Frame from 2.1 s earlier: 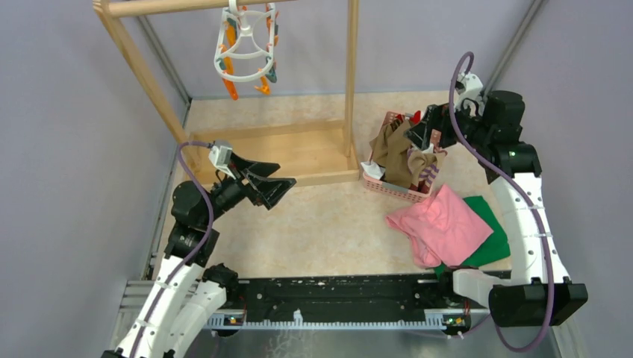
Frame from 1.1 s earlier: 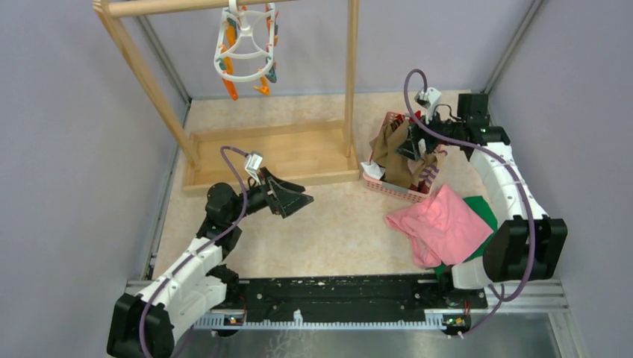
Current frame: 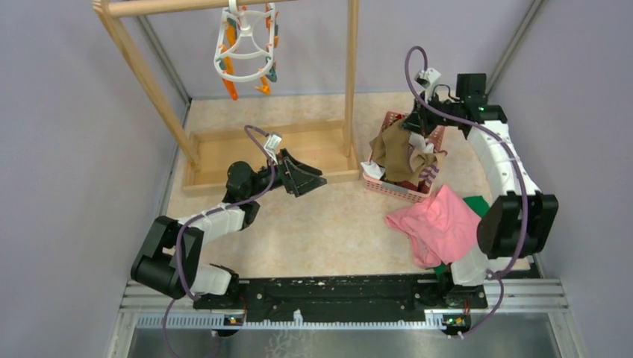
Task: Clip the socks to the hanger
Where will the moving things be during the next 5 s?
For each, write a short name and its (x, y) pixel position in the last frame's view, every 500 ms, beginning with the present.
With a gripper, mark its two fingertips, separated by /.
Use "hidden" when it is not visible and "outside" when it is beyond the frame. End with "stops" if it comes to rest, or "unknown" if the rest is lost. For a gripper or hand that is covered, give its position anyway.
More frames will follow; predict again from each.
brown sock: (394, 151) (381, 161) (361, 184) (357, 190) (358, 191) (354, 183) (352, 187) (350, 196) (349, 204) (348, 214) (349, 218)
robot's left gripper: (322, 172)/(326, 179) (337, 170)/(336, 172) (348, 181)/(344, 173) (348, 185)/(344, 173) (350, 182)/(349, 179) (346, 170)/(346, 170) (343, 189)/(343, 189) (345, 186)/(345, 186) (343, 183)/(348, 195) (331, 188)/(336, 202) (346, 202)/(346, 214)
robot's right gripper: (400, 126)/(400, 125) (386, 138)/(386, 137) (361, 171)/(361, 170) (358, 174)/(358, 173) (357, 178)/(357, 177) (361, 190)/(358, 177) (367, 189)/(360, 167) (354, 186)/(349, 176) (351, 181)/(351, 180) (358, 203)/(357, 202) (357, 206)/(357, 205)

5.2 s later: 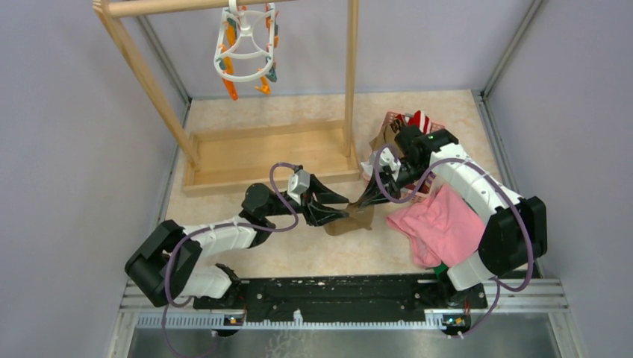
brown sock: (349, 221) (348, 221) (346, 215) (340, 207) (333, 202) (336, 194) (335, 193) (333, 193) (323, 188) (306, 183) (299, 182)
robot's left gripper: (349, 201)/(349, 213) (353, 200)/(354, 205) (347, 195)/(347, 195) (335, 184)/(335, 184) (331, 178)/(331, 178) (315, 177)/(328, 198) (322, 176)/(328, 184) (321, 173)/(326, 180) (322, 171)/(322, 171) (302, 159)/(302, 159) (292, 163)/(292, 163)
robot's right gripper: (357, 206)/(357, 205) (357, 206)/(357, 204) (360, 212)/(353, 197) (349, 189)/(345, 179) (341, 180)/(341, 179) (339, 169)/(339, 168) (331, 173)/(331, 173) (330, 170)/(329, 170) (327, 164)/(327, 163) (324, 163)/(319, 147) (309, 140)/(304, 111)

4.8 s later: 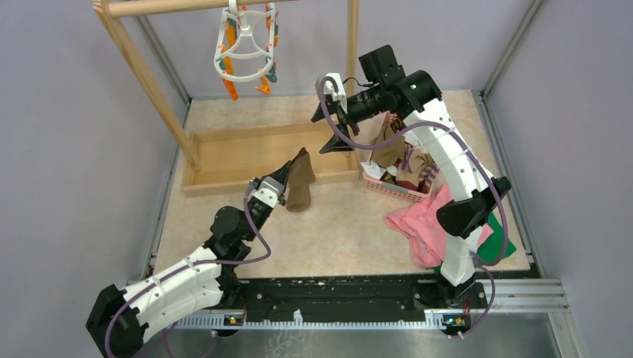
robot's right gripper: (318, 152)/(311, 123) (292, 105)/(294, 87) (280, 87)/(283, 68) (267, 88)/(271, 70) (264, 80)/(269, 62) (260, 79)/(265, 62) (259, 75)/(262, 64) (259, 73)/(261, 67) (260, 79)/(263, 69) (261, 86)/(265, 70) (261, 95)/(262, 75)

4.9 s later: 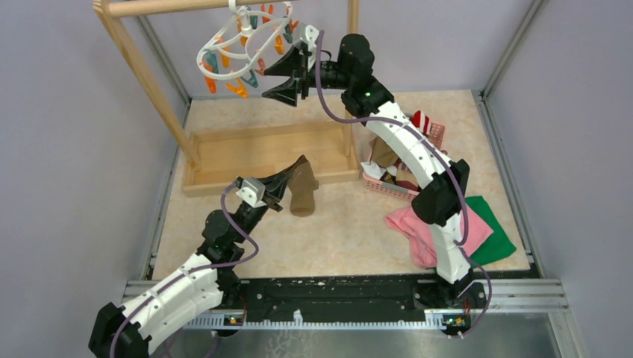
brown sock: (303, 187) (302, 185) (301, 186) (301, 186) (301, 186) (300, 186) (299, 186) (299, 186) (298, 184) (292, 171) (291, 155)
robot's left gripper: (292, 169)/(292, 169) (290, 169)/(290, 169) (290, 169)/(290, 169) (289, 169)/(289, 169) (289, 170)/(289, 170) (288, 170)/(288, 170) (287, 170)/(287, 170) (286, 170)/(286, 170) (286, 170)/(286, 170) (281, 145)/(281, 145) (276, 132)/(276, 132)
robot's right gripper: (261, 94)/(262, 75) (261, 87)/(265, 67) (259, 78)/(264, 57) (257, 81)/(262, 63) (257, 75)/(261, 58) (255, 74)/(260, 57) (253, 75)/(258, 58) (252, 69)/(257, 53) (253, 64)/(255, 58) stops

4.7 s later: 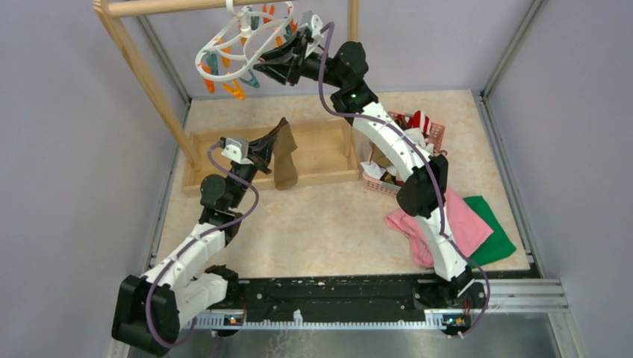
brown sock: (285, 155) (296, 154) (291, 138) (285, 125) (289, 134) (294, 144) (290, 134) (293, 136) (293, 131) (285, 118) (282, 111)
robot's left gripper: (275, 133)/(275, 133) (283, 130)/(283, 130) (281, 112)/(281, 112) (278, 107)/(278, 107) (283, 111)/(283, 111) (290, 126)/(290, 126) (286, 115)/(286, 115) (289, 111)/(289, 111) (291, 107)/(291, 107) (292, 103)/(292, 103) (287, 95)/(287, 95)

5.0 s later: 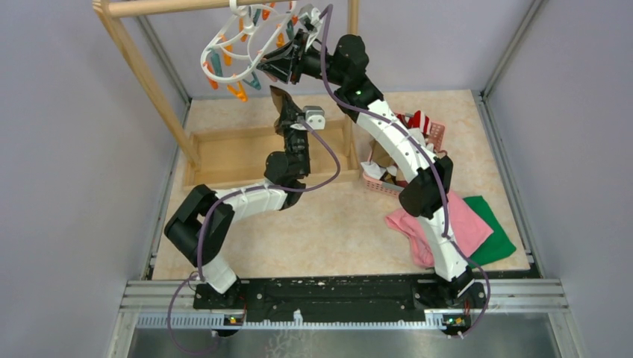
robot's left gripper: (287, 95)/(287, 95) (289, 92)/(289, 92) (288, 90)/(288, 90) (287, 87)/(287, 87) (282, 84)/(282, 84) (280, 87)/(280, 87) (277, 85)/(277, 85) (289, 84)/(289, 84) stops

